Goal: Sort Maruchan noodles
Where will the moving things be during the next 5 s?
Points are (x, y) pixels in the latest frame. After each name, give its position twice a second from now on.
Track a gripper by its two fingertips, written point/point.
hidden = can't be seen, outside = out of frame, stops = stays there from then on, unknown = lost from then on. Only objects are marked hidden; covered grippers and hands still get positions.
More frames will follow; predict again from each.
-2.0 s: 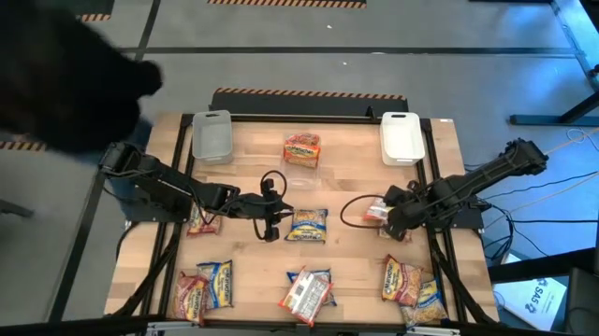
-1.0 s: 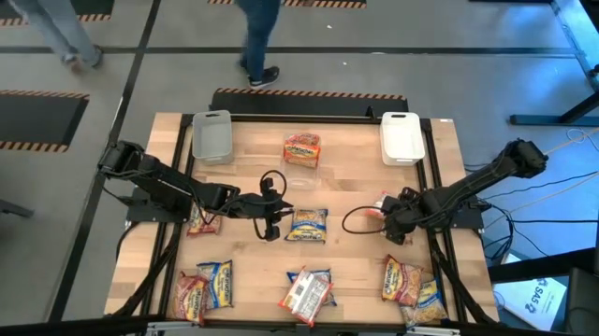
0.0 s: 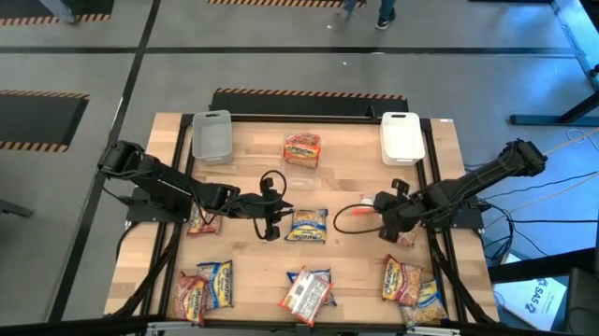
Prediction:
orange Maruchan noodle packet: (373, 206) (335, 190) (314, 172) (311, 167) (308, 166) (305, 165) (295, 173) (295, 171) (293, 164) (296, 161) (301, 162)
robot's left gripper: (294, 207)/(294, 211) (294, 206)/(294, 210) (282, 173)/(284, 177) (286, 177)/(288, 181) (296, 176)/(297, 183) (298, 167)/(299, 180) (299, 174)/(298, 187) (299, 178)/(298, 182) (294, 167)/(295, 171) (288, 167)/(289, 170) (296, 167)/(297, 171)
robot's right gripper: (375, 211)/(375, 211) (336, 194)/(336, 193) (318, 173)/(317, 172) (321, 170)/(321, 170) (319, 170)/(319, 169) (314, 169)/(313, 168) (305, 171)/(305, 170) (304, 169)/(303, 166) (336, 159)/(329, 149) (325, 168)/(324, 154) (306, 173)/(307, 152)

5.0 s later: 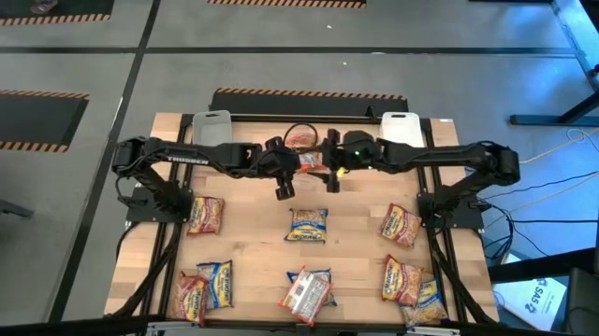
orange Maruchan noodle packet: (301, 162) (302, 163) (306, 162) (310, 160) (313, 159) (311, 160) (308, 158) (306, 160) (308, 160) (302, 156) (303, 156)
robot's left gripper: (296, 167)/(297, 171) (296, 167)/(296, 170) (295, 165)/(296, 170) (281, 164)/(282, 169) (293, 163)/(294, 167) (302, 153)/(306, 165) (308, 153)/(311, 166) (309, 160)/(310, 165) (301, 156)/(302, 161) stops
robot's right gripper: (306, 173)/(307, 152) (302, 171)/(302, 163) (303, 167)/(303, 164) (320, 163)/(320, 162) (325, 158)/(325, 158) (322, 157)/(322, 156) (317, 160)/(317, 159) (314, 160)/(314, 160) (339, 151)/(339, 143) (347, 161)/(348, 153) (347, 161)/(348, 153)

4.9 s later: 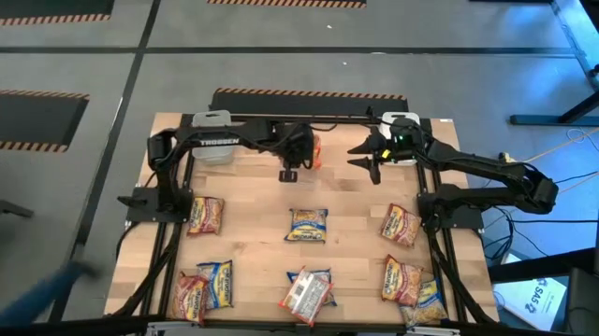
orange Maruchan noodle packet: (303, 156) (302, 157) (298, 164) (297, 164) (297, 162) (297, 163) (297, 164) (297, 167) stops
robot's left gripper: (301, 157)/(300, 162) (300, 158)/(300, 163) (300, 169)/(299, 173) (300, 163)/(299, 170) (301, 147)/(301, 158) (301, 147)/(300, 157) (307, 144)/(307, 155) (300, 181)/(300, 193) (286, 187)/(289, 198) (293, 169)/(294, 179) (294, 166)/(295, 177)
robot's right gripper: (347, 161)/(348, 153) (347, 161)/(348, 153) (347, 161)/(348, 153) (347, 163)/(348, 155) (348, 164)/(347, 156) (348, 165)/(347, 157) (348, 165)/(347, 157) (345, 170)/(345, 163) (336, 183)/(337, 174) (328, 180)/(329, 172) (328, 180)/(329, 172)

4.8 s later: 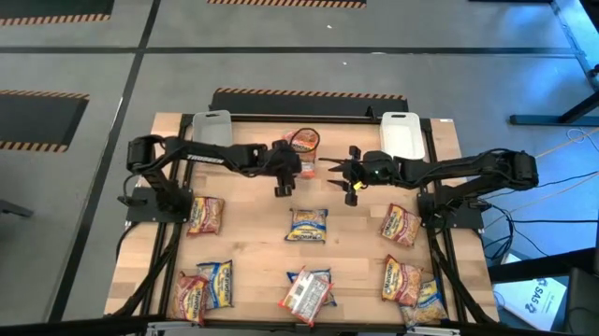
robot's left gripper: (295, 166)/(296, 177) (294, 170)/(294, 176) (294, 173)/(294, 173) (296, 170)/(296, 170) (296, 177)/(296, 177) (295, 170)/(295, 175) (299, 197)/(299, 203) (295, 243)/(295, 248) (293, 273)/(293, 278) (298, 280)/(298, 285) (299, 279)/(299, 284)
robot's right gripper: (327, 180)/(328, 171) (327, 180)/(328, 171) (327, 180)/(328, 171) (327, 180)/(328, 171) (327, 180)/(328, 171) (327, 180)/(328, 171) (325, 208)/(325, 198) (327, 248)/(324, 238) (323, 289)/(320, 278) (320, 308)/(312, 293) (318, 300)/(310, 287)

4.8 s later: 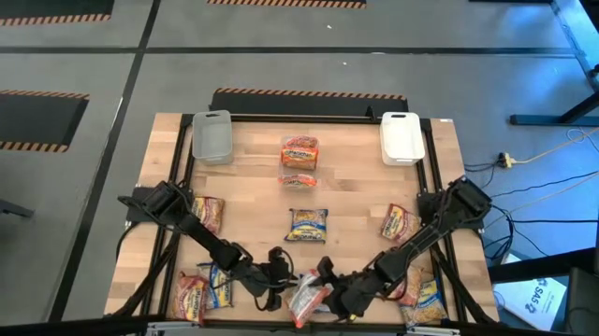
orange Maruchan noodle packet: (308, 298) (307, 297) (305, 296) (307, 256) (301, 176) (300, 157) (300, 162) (299, 163) (296, 163) (294, 163) (307, 157)
robot's left gripper: (298, 279)/(298, 284) (299, 278)/(299, 283) (293, 274)/(293, 278) (287, 255)/(287, 260) (278, 231)/(279, 235) (276, 211)/(277, 215) stops
robot's right gripper: (317, 301)/(310, 287) (315, 297)/(310, 289) (313, 294)/(311, 290) (316, 248)/(315, 244) (310, 178)/(310, 174) (306, 156)/(306, 153) (307, 160)/(308, 158) (305, 165)/(306, 162) (302, 159)/(302, 157) (301, 159)/(301, 156) (314, 155)/(315, 153)

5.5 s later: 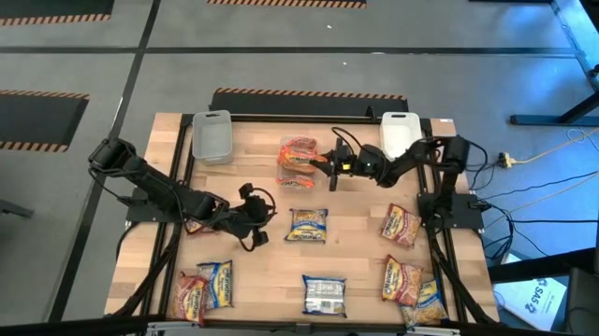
orange Maruchan noodle packet: (295, 182) (295, 182) (301, 182) (301, 182) (301, 181) (301, 181) (301, 180) (298, 173) (294, 163) stops
orange Maruchan noodle packet: (302, 160) (300, 163) (304, 167) (303, 168) (303, 168) (303, 169) (303, 168) (299, 162) (296, 151) stops
orange Maruchan noodle packet: (298, 153) (298, 152) (302, 153) (302, 153) (302, 152) (302, 152) (301, 151) (298, 146) (296, 136) stops
clear plastic bin: (296, 164) (296, 164) (302, 164) (302, 164) (302, 164) (302, 164) (301, 163) (298, 157) (295, 147) stops
robot's left gripper: (276, 208)/(277, 212) (276, 208)/(277, 212) (276, 200)/(278, 204) (277, 198)/(279, 201) (277, 198)/(279, 202) (283, 206)/(285, 210) (292, 203)/(293, 207) (290, 186)/(292, 190) (286, 172)/(288, 175) (296, 193)/(297, 196) (301, 191)/(302, 200)
robot's right gripper: (309, 161)/(310, 158) (311, 164)/(311, 162) (312, 168)/(313, 165) (310, 170)/(310, 168) (310, 174)/(311, 166) (328, 200)/(326, 187) (320, 203)/(320, 192) (315, 186)/(317, 176) (315, 182)/(317, 173) (313, 204)/(313, 194) (316, 230)/(315, 219)

